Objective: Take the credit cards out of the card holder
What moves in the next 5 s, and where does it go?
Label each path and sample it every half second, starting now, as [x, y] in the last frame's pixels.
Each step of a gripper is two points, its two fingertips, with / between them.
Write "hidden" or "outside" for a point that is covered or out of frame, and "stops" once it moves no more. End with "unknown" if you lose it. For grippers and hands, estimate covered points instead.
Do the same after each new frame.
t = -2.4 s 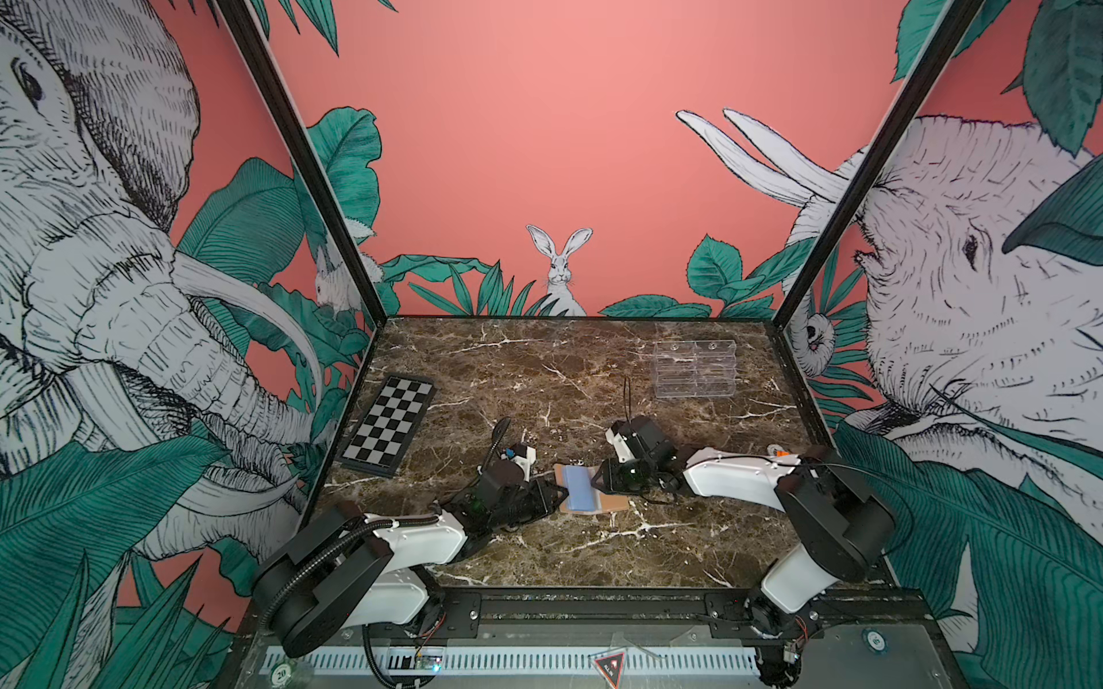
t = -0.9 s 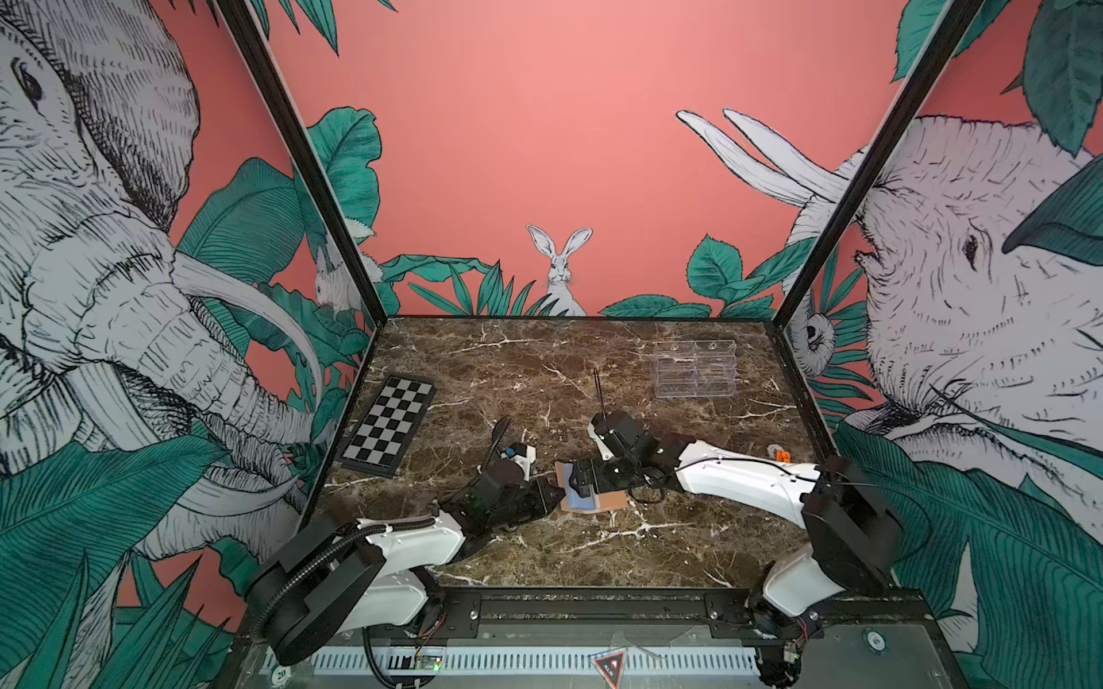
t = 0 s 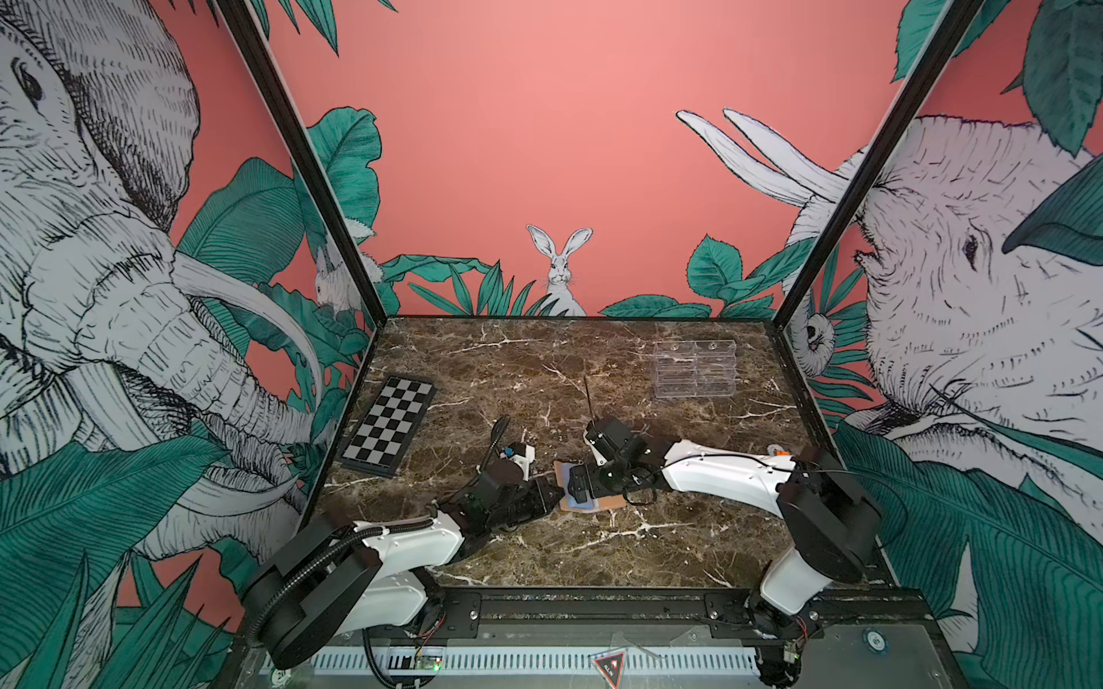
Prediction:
robot's right gripper: [569, 491]/[607, 482] [570, 491]/[608, 482] [574, 490]/[612, 480] [605, 481]/[645, 475] [573, 482]/[611, 472] [567, 492]/[605, 482] [566, 490]/[604, 480] [578, 488]/[617, 479] [599, 475]/[639, 471] [568, 485]/[605, 477] [567, 488]/[604, 480]

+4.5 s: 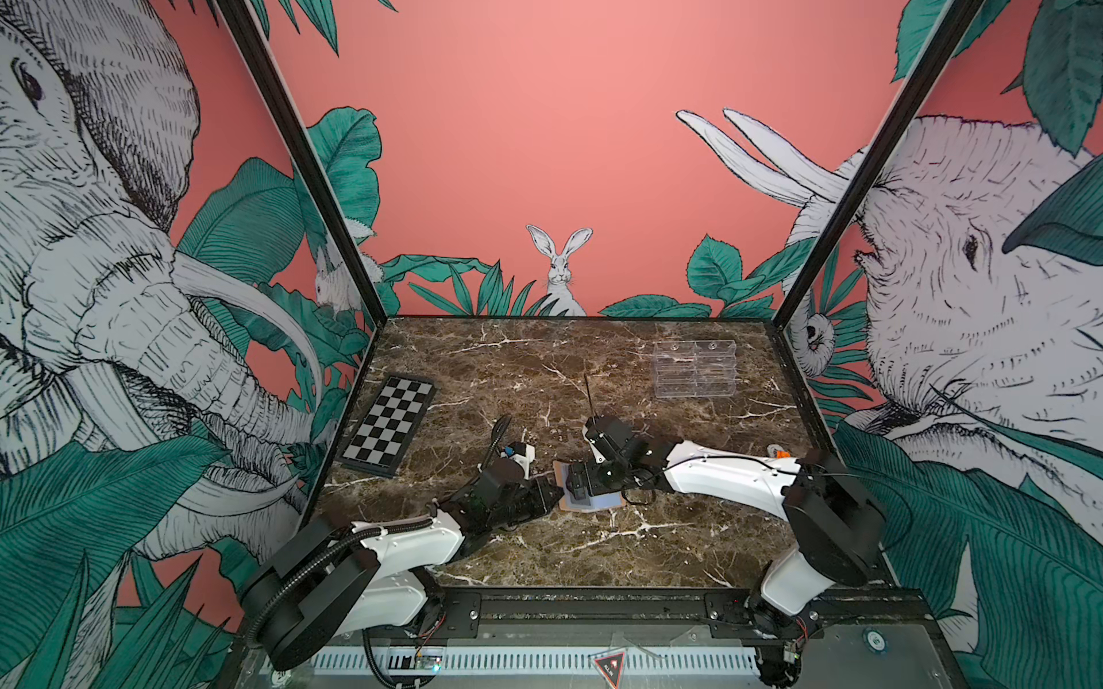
robot's left gripper: [562, 493]/[563, 493] [562, 493]/[563, 493] [562, 493]/[563, 493] [562, 493]/[563, 493] [564, 492]/[564, 492] [562, 494]/[563, 494] [561, 494]/[561, 494] [542, 479]/[567, 474] [571, 483]/[584, 478] [579, 487]/[587, 482] [578, 491]/[585, 487]
robot's right gripper: [568, 485]/[605, 477] [567, 488]/[604, 480] [566, 489]/[603, 480] [569, 487]/[605, 478] [575, 485]/[610, 475] [595, 482]/[631, 472] [609, 478]/[646, 472] [612, 470]/[625, 469] [613, 476]/[615, 476] stops

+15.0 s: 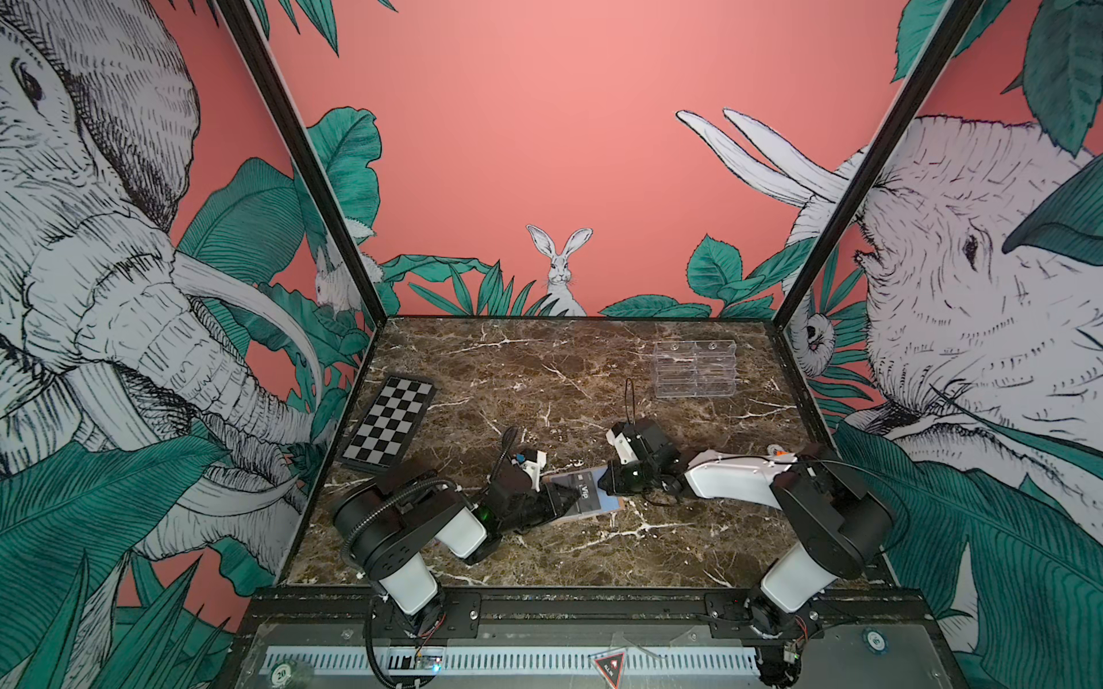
dark credit card: [582, 493] [582, 493] [579, 493] [581, 493] [582, 493] [581, 493] [577, 493] [571, 476] [563, 451] [556, 425] [566, 409]
robot's left gripper: [572, 497]/[578, 494] [573, 498]/[574, 498] [567, 499]/[577, 494] [569, 497]/[579, 493] [568, 498]/[578, 493] [568, 498]/[578, 493] [574, 496]/[578, 494] [571, 497]/[572, 497] [549, 483]/[549, 483] [548, 434]/[549, 433] [562, 406]/[562, 405]
robot's right gripper: [599, 485]/[600, 485] [598, 485]/[600, 485] [598, 485]/[599, 485] [597, 485]/[598, 485] [599, 480]/[601, 480] [596, 488]/[598, 488] [591, 490]/[593, 490] [592, 491]/[593, 491] [591, 478]/[599, 479] [612, 412]/[643, 421] [696, 362]/[732, 371]

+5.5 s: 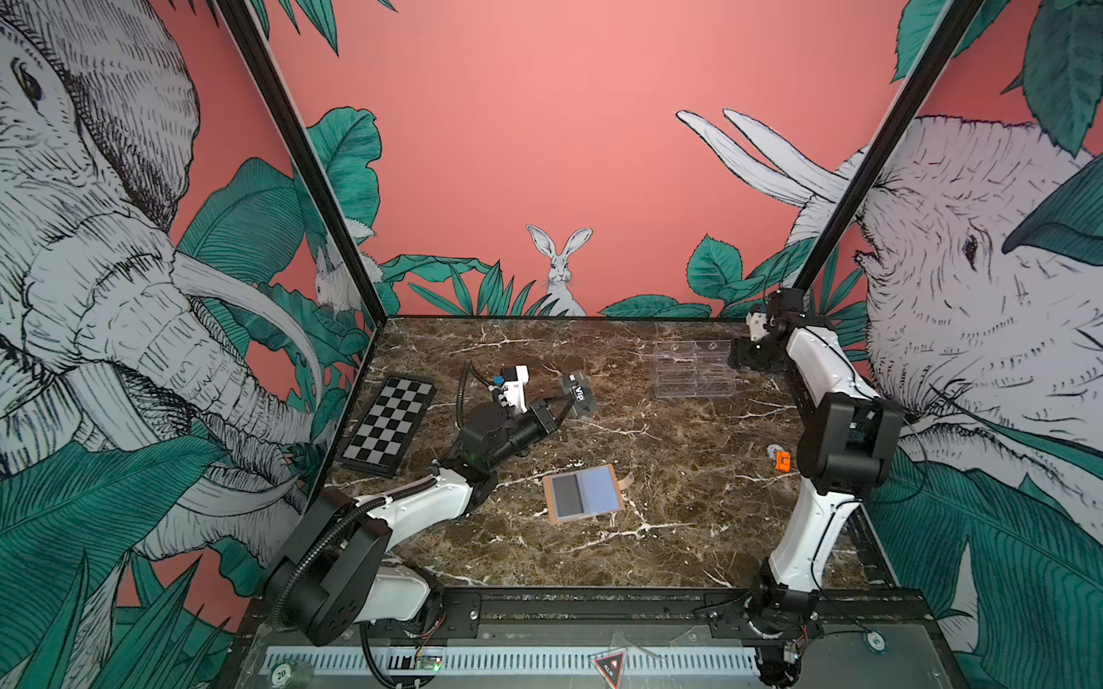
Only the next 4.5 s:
clear plastic organizer tray: [695, 369] [695, 369] [695, 369] [695, 369] [697, 373] [698, 382] [682, 393] [641, 404] [612, 412] [607, 417]
robot's right gripper: [728, 361]/[756, 364] [724, 347]/[745, 347] [724, 344]/[744, 344] [726, 347]/[738, 347] [729, 353]/[735, 353] [741, 359]/[746, 360] [726, 381]/[732, 382] [680, 385]/[686, 386] [649, 391]/[654, 392] [644, 395]/[649, 396]

